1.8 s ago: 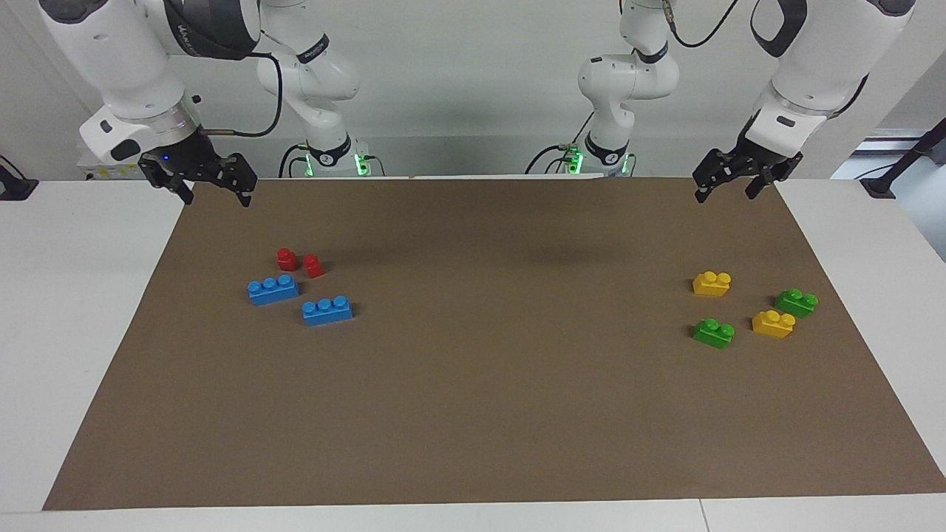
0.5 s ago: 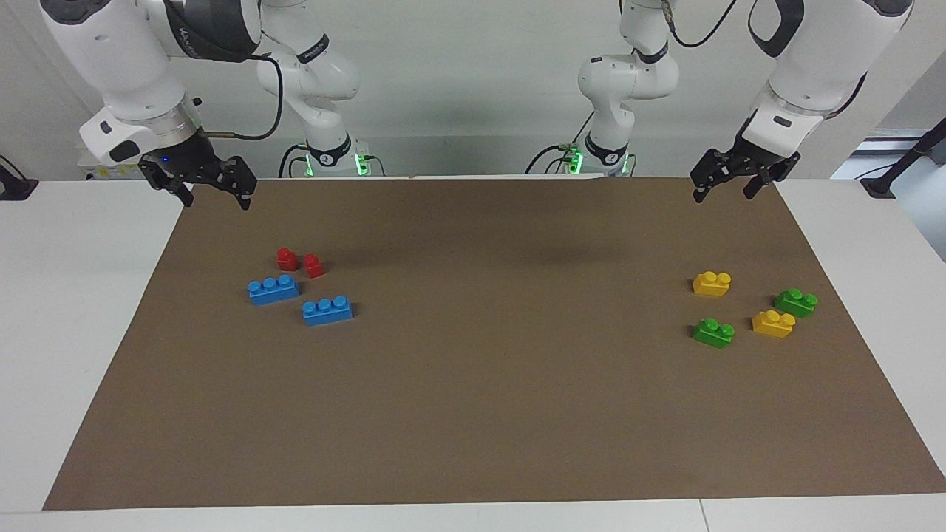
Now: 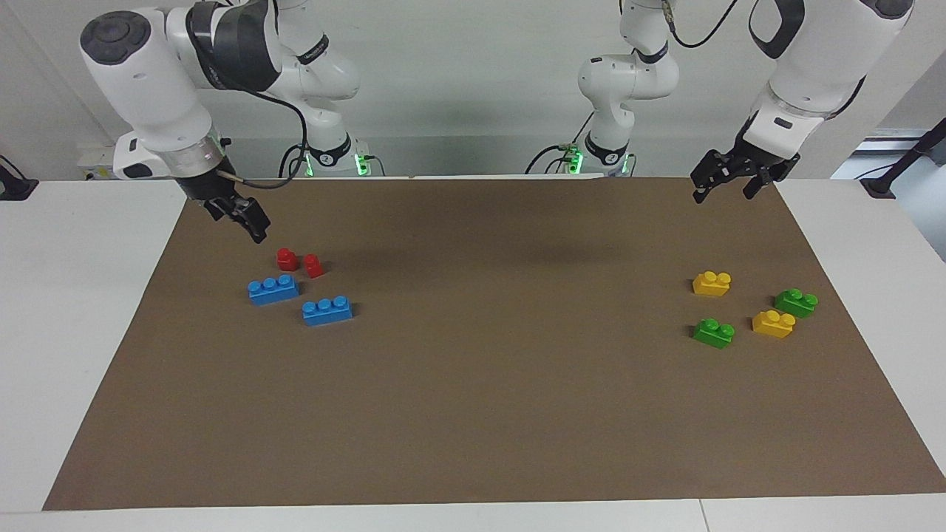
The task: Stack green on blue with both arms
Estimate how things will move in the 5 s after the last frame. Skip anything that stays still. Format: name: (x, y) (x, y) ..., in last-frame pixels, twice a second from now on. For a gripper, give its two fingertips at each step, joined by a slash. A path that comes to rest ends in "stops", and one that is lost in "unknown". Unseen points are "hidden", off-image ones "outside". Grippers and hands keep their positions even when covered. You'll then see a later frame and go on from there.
robot's left gripper: (702, 198)/(748, 194) (701, 205)/(740, 192) (709, 228)/(735, 207) (710, 256)/(724, 228) (715, 290)/(721, 260) (727, 313)/(726, 280) (736, 338)/(730, 302) (737, 351)/(731, 315) (736, 352)/(729, 316) (730, 353)/(724, 318) (726, 350)/(722, 323)
robot's right gripper: (218, 215)/(258, 236) (275, 250)/(291, 282) (294, 265)/(302, 301) (295, 274)/(300, 310) (297, 280)/(302, 315) (298, 288)/(304, 322) (303, 288)/(309, 322) (303, 293)/(307, 326) (308, 296)/(311, 329) (311, 302)/(314, 329) (315, 310)/(316, 322)

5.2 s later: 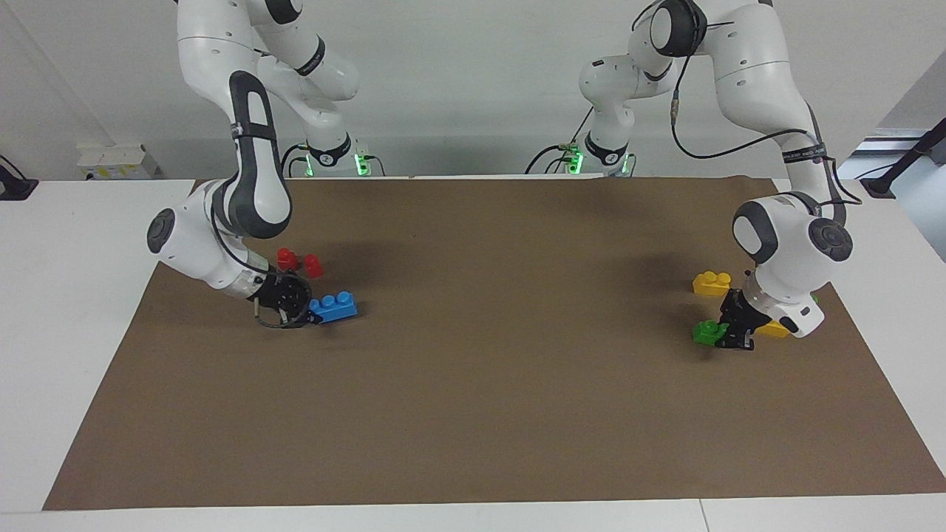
blue toy brick: (333, 307) (385, 294) (436, 279) (466, 278) (474, 276) (486, 275) (479, 280) stops
green toy brick: (711, 332) (710, 334) (692, 315) (665, 286) (611, 274) (553, 266) (529, 260) (494, 257) (487, 264) stops
robot's left gripper: (724, 345)/(722, 329) (722, 345)/(720, 332) (717, 328)/(716, 315) (680, 296)/(677, 282) (610, 284)/(607, 270) (562, 278)/(559, 266) (533, 270)/(531, 258) (510, 268)/(508, 257) (501, 279)/(500, 268) stops
robot's right gripper: (317, 309)/(318, 321) (372, 294)/(374, 307) (430, 275)/(432, 288) (450, 277)/(452, 289) (462, 275)/(462, 287) stops

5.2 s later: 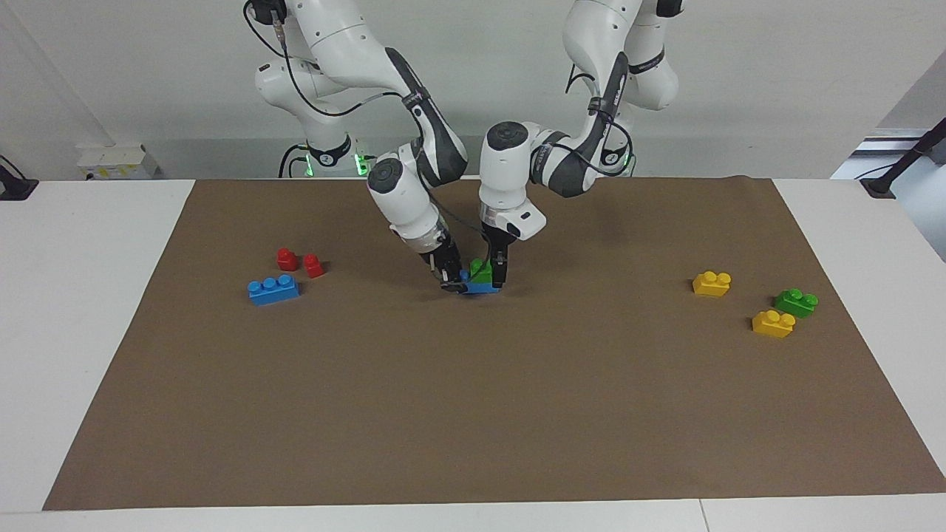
robot's left gripper: (498, 286)/(496, 266) (525, 294)/(520, 265) (588, 309)/(582, 277) (658, 315)/(653, 281) (694, 303)/(707, 272) (715, 287)/(745, 263) (716, 257)/(759, 245) (709, 228)/(755, 222) (710, 218)/(757, 213) stops
robot's right gripper: (464, 280)/(464, 292) (464, 280)/(464, 292) (464, 280)/(464, 292) (462, 280)/(463, 293) (448, 271)/(449, 302) (396, 280)/(400, 312) (366, 284)/(372, 315) (330, 281)/(344, 309) (264, 268)/(297, 285) (225, 235)/(267, 243) (215, 217)/(261, 221)

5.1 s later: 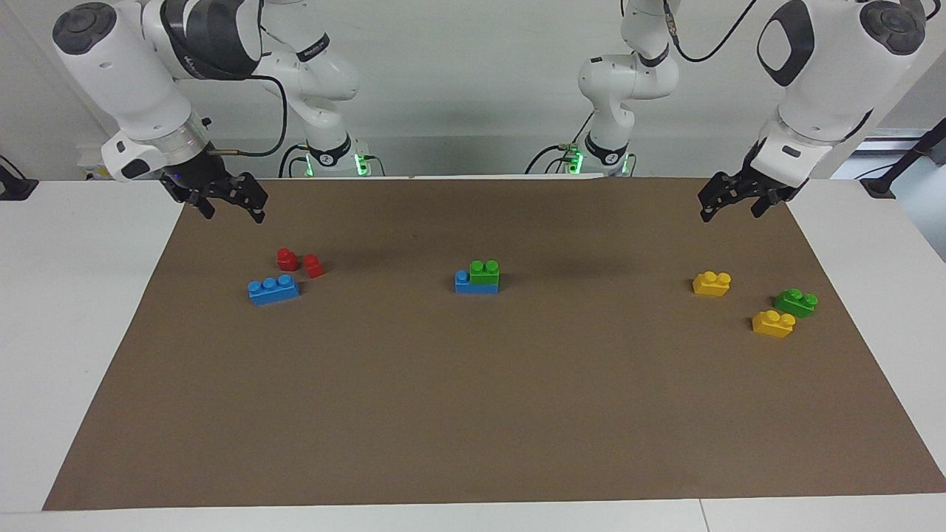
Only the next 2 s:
robot's right gripper: (213, 215)/(260, 220) (202, 198)/(251, 202) (197, 186)/(247, 190) stops

